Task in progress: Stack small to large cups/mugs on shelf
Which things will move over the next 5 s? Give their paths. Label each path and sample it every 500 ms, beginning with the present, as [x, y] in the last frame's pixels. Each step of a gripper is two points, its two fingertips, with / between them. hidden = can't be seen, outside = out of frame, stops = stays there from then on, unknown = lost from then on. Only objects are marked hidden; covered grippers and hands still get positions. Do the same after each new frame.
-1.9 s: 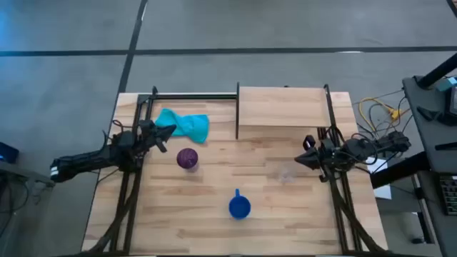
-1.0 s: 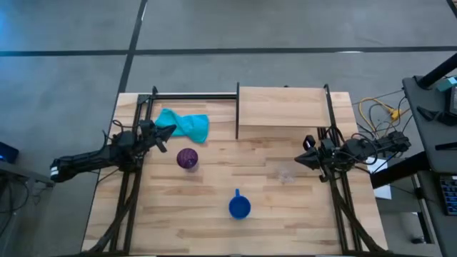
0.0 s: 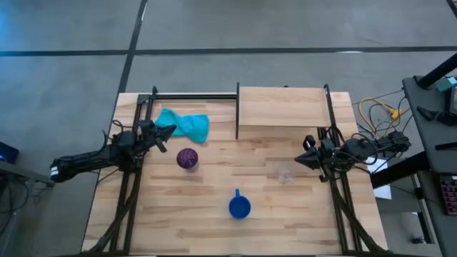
robot's left gripper: [178, 128]/[178, 128] [178, 128]/[178, 128] [178, 128]/[178, 128] [176, 123]/[176, 123] [171, 120]/[171, 120] [174, 115]/[174, 115] [170, 108]/[170, 108] [164, 107]/[164, 107] stops
robot's right gripper: [295, 159]/[295, 159] [295, 159]/[295, 159] [295, 159]/[295, 159] [299, 153]/[299, 153] [301, 140]/[301, 140] [294, 146]/[294, 146] [286, 159]/[286, 159] [297, 166]/[298, 164] [292, 166]/[296, 162] [293, 169]/[296, 165] [293, 170]/[297, 167]

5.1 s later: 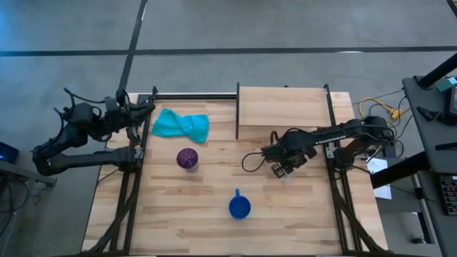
clear plastic cup: [286, 175] [287, 172] [287, 168] [290, 157] [298, 131] [305, 117] [309, 110] [309, 108] [309, 108] [310, 112] [310, 112]
robot's right gripper: [291, 169]/[295, 167] [290, 169]/[294, 166] [292, 167]/[293, 167] [299, 146]/[299, 146] [309, 124]/[309, 124] [319, 105]/[319, 105] [322, 101]/[322, 101] [320, 101]/[320, 101] [320, 101]/[320, 101] [321, 105]/[321, 105] [321, 105]/[321, 105]

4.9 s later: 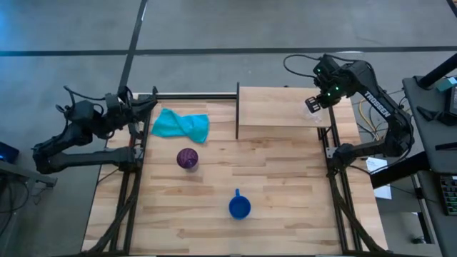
robot's left gripper: [167, 102]/[167, 102] [166, 101]/[166, 101] [166, 102]/[166, 102] [168, 104]/[168, 104] [186, 120]/[186, 120] [204, 145]/[204, 145] [212, 163]/[212, 163] [210, 180]/[210, 180] [221, 185]/[221, 185] [225, 189]/[225, 189] [220, 195]/[220, 195]
robot's right gripper: [321, 105]/[321, 105] [320, 106]/[322, 105] [320, 105]/[323, 104] [310, 97]/[313, 97] [299, 127]/[301, 126] [276, 153]/[277, 152] [266, 183]/[268, 181] [263, 201]/[265, 199] [256, 196]/[258, 194] [254, 194]/[256, 193] [252, 194]/[254, 193]

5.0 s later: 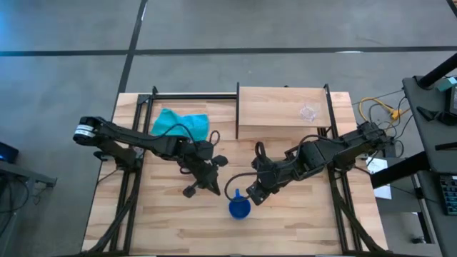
blue mug: [239, 206] [239, 206] [239, 206] [239, 206] [239, 206] [239, 206] [239, 206] [239, 207] [238, 210] [256, 198] [264, 175]
robot's left gripper: [220, 195]/[220, 195] [211, 179]/[211, 179] [204, 173]/[204, 173] [204, 173]/[204, 173] [204, 173]/[204, 173] [204, 173]/[204, 173] [204, 173]/[204, 173] [204, 173]/[204, 173] [204, 173]/[204, 173] [204, 173]/[204, 173] [210, 159]/[210, 159]
robot's right gripper: [252, 194]/[254, 193] [249, 202]/[251, 200] [246, 207]/[250, 204] [244, 203]/[249, 201] [246, 201]/[250, 200] [246, 202]/[251, 200] [248, 202]/[253, 201] [246, 204]/[248, 203] [246, 204]/[246, 204] [264, 190]/[264, 190] [263, 164]/[263, 164]

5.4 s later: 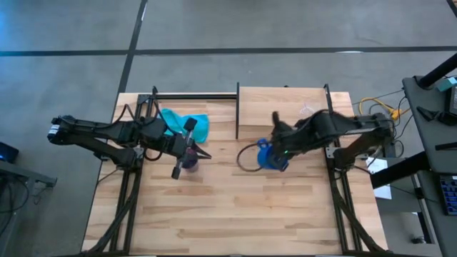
blue mug: [271, 156] [281, 134] [291, 111] [293, 109] [289, 107] [288, 106] stops
robot's left gripper: [211, 157]/[211, 157] [221, 138]/[221, 138] [239, 126]/[239, 126] [239, 96]/[239, 96] stops
robot's right gripper: [281, 148]/[281, 148] [294, 124]/[294, 124] [301, 107]/[301, 107] [302, 104]/[302, 104] [296, 102]/[296, 102] [296, 100]/[296, 100] [296, 100]/[296, 100] [295, 101]/[295, 101] stops

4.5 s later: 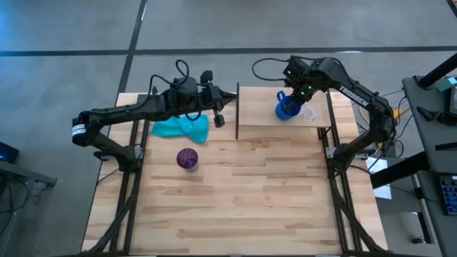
robot's left gripper: [237, 95]/[237, 95] [237, 95]/[237, 95] [237, 95]/[237, 95] [236, 94]/[236, 94] [216, 109]/[216, 109] [208, 133]/[208, 133] [205, 159]/[205, 159] [198, 160]/[198, 160] [196, 160]/[196, 160] [190, 163]/[193, 165] [195, 161]/[198, 164]
robot's right gripper: [295, 102]/[295, 102] [294, 103]/[295, 102] [291, 101]/[294, 98] [290, 94]/[293, 91] [275, 108]/[277, 105] [258, 133]/[260, 130] [262, 152]/[263, 149] [265, 160]/[266, 156] [260, 159]/[261, 156] stops

